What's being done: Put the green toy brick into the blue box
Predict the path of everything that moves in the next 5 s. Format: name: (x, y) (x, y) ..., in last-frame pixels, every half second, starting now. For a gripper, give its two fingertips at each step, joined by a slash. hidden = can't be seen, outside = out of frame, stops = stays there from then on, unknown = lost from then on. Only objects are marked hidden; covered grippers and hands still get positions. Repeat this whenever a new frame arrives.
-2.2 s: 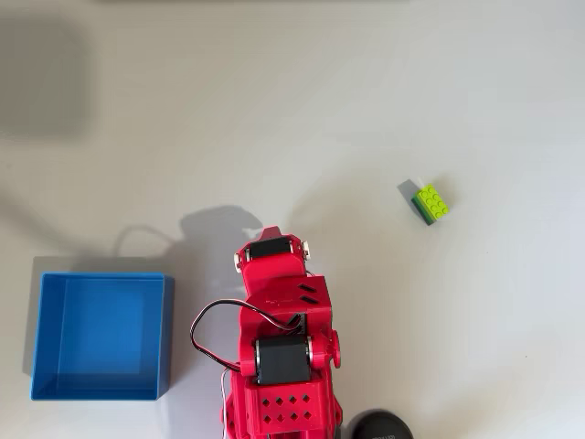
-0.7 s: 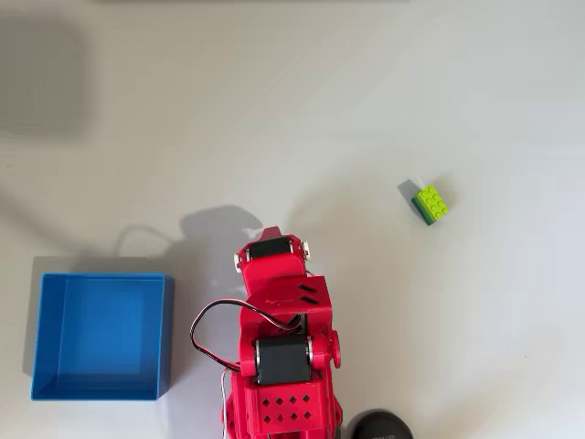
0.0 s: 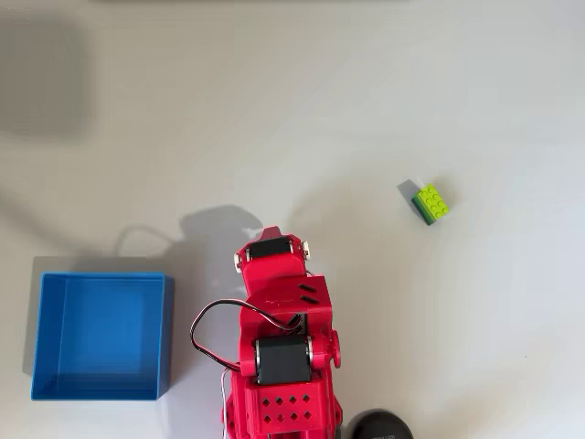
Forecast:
red robot gripper: (271, 229)/(272, 237) (271, 229)/(272, 237) (271, 229)/(272, 237) (308, 198)/(306, 212) (345, 167)/(340, 188) (391, 168)/(379, 196) (424, 184)/(408, 215) (443, 194)/(424, 224) (439, 196)/(421, 219) (435, 193)/(421, 211) (442, 179)/(430, 196)

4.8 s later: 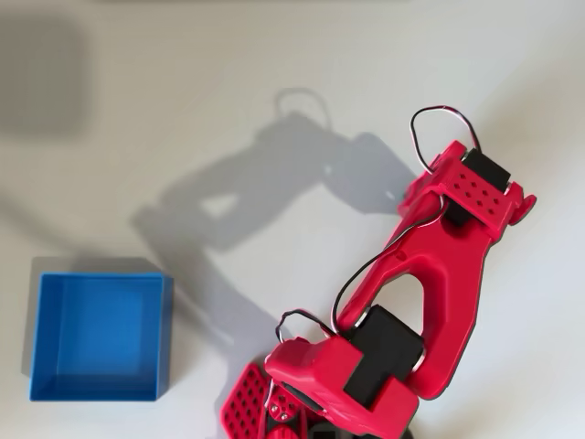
green toy brick: hidden hidden hidden hidden hidden hidden (77, 334) (89, 331) (106, 317) (118, 298) (118, 298)
red robot gripper: (433, 188)/(421, 205) (454, 166)/(442, 182) (439, 105)/(431, 124) (253, 142)/(255, 162) (111, 229)/(124, 242) (64, 306)/(83, 316) (65, 334)/(86, 343) (76, 329)/(97, 339) (71, 325)/(104, 342) (74, 323)/(107, 341) (65, 312)/(94, 327)

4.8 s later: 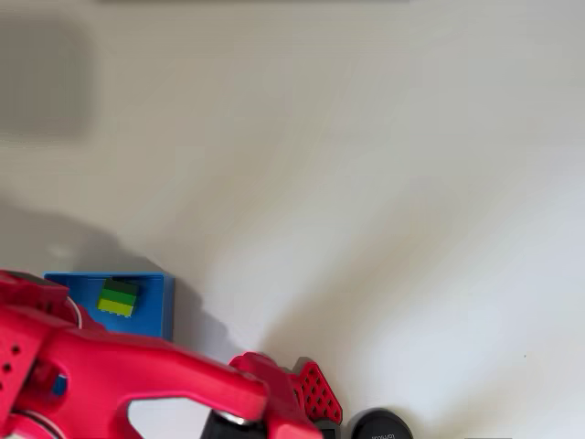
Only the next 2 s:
red robot gripper: (70, 323)/(101, 338) (57, 296)/(83, 311) (182, 159)/(193, 176) (253, 109)/(257, 125) (282, 114)/(283, 128)

